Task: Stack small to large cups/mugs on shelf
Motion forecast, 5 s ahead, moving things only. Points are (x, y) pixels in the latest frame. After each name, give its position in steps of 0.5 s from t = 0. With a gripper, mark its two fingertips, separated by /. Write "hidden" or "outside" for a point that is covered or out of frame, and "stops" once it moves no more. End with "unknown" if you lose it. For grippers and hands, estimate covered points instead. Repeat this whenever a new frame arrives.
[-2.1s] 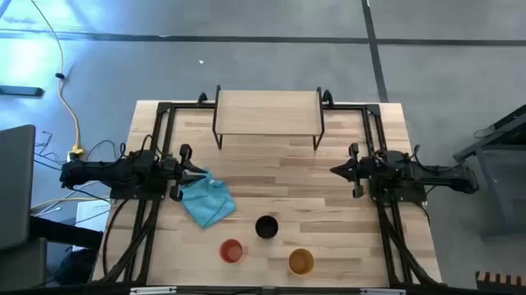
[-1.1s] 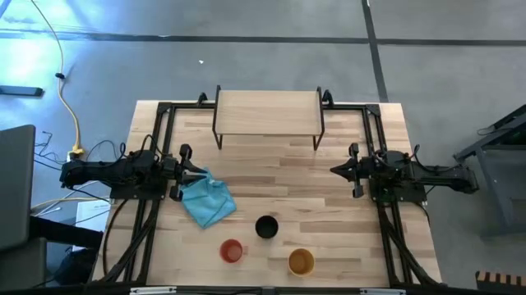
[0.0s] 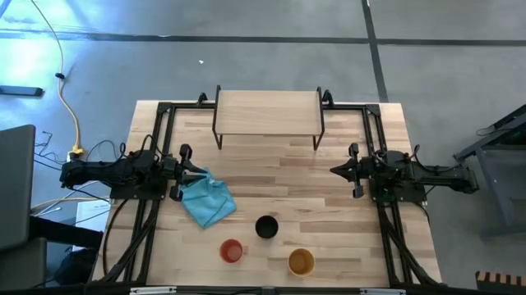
robot's left gripper: (207, 174)/(206, 177) (206, 173)/(206, 176) (207, 173)/(206, 176) (206, 169)/(205, 172) (204, 170)/(203, 172) (204, 169)/(203, 170) (206, 164)/(205, 165) (208, 170)/(208, 171) stops
robot's right gripper: (330, 170)/(330, 170) (330, 169)/(330, 168) (331, 167)/(331, 167) (331, 167)/(331, 167) (333, 166)/(333, 166) (332, 163)/(332, 163) (330, 165)/(330, 165) (330, 163)/(330, 163) (333, 159)/(331, 157) (312, 158)/(312, 153) (273, 177)/(273, 171)

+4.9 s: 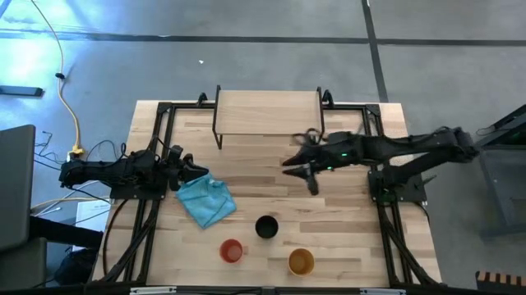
robot's left gripper: (208, 171)/(208, 173) (211, 173)/(210, 175) (212, 183)/(211, 185) stops
robot's right gripper: (280, 173)/(280, 166) (252, 198)/(252, 192) (236, 229)/(236, 223) (232, 227)/(233, 220) (221, 239)/(222, 233) (224, 241)/(225, 235) (228, 240)/(229, 233) (227, 247)/(228, 240) stops

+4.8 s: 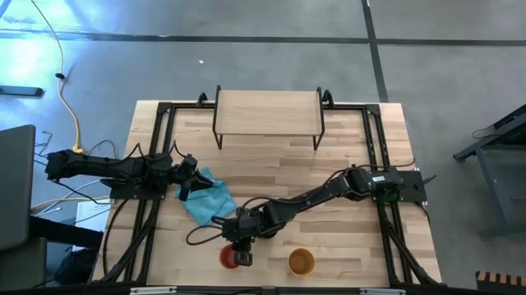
red cup: (231, 256) (231, 255) (232, 254) (230, 253) (226, 244) (228, 222) (230, 194) (237, 160) (256, 134) (275, 109) (285, 99)
robot's right gripper: (230, 249)/(231, 242) (231, 248)/(232, 241) (231, 246)/(232, 242) (228, 243)/(228, 243) (221, 233)/(221, 233) (231, 212)/(231, 212) (230, 182)/(230, 182) (239, 149)/(239, 149) (265, 118)/(265, 118) (281, 95)/(281, 95) (292, 87)/(292, 87)

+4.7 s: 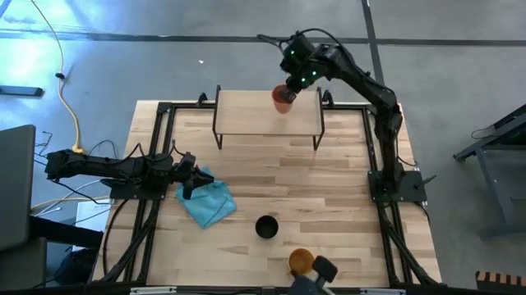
red cup: (283, 99) (286, 99) (289, 99) (287, 98) (288, 100) (294, 101) (299, 101) (301, 102) (300, 104) stops
robot's right gripper: (286, 87)/(286, 87) (295, 88)/(295, 88) (294, 86)/(294, 86) (289, 86)/(289, 86) (292, 83)/(292, 83) (301, 89)/(301, 89) (303, 88)/(303, 88) (304, 90)/(304, 90) stops

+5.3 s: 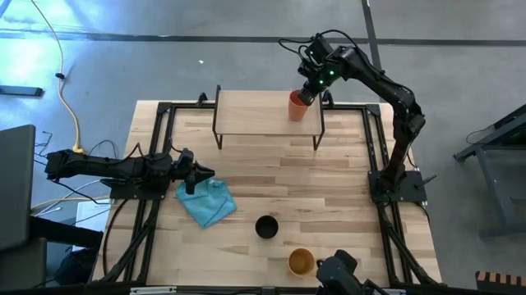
robot's right gripper: (303, 93)/(303, 93) (303, 93)/(303, 93) (304, 93)/(304, 93) (306, 92)/(306, 92) (303, 91)/(303, 91) (303, 93)/(303, 93) (303, 94)/(303, 94) (302, 95)/(303, 94) (299, 93)/(302, 90) (303, 91)/(306, 87) (313, 122)/(315, 118)

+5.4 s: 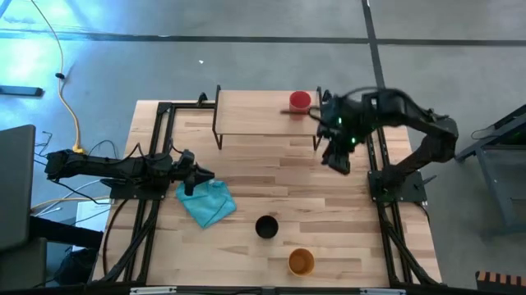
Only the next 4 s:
robot's left gripper: (214, 175)/(215, 177) (213, 187)/(212, 188) (204, 201)/(203, 202) (204, 200)/(203, 200) (204, 199)/(202, 200) (204, 200)/(202, 201) (202, 205)/(200, 206) stops
robot's right gripper: (321, 164)/(322, 159) (324, 190)/(326, 184) (319, 226)/(321, 220) (308, 243)/(311, 237) (307, 259)/(310, 253) (306, 268)/(311, 263) (301, 265)/(306, 262) (299, 264)/(304, 261) (302, 271)/(308, 268)

